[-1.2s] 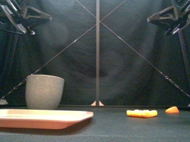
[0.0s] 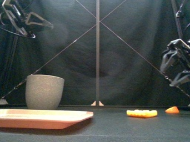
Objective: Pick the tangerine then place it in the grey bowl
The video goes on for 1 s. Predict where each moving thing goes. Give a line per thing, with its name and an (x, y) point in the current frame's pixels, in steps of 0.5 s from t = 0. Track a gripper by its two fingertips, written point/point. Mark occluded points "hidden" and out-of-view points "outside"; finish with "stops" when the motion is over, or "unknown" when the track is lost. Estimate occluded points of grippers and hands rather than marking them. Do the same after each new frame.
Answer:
right gripper: (162, 72)/(171, 85) (172, 85)/(186, 94) (174, 90)/(189, 95)

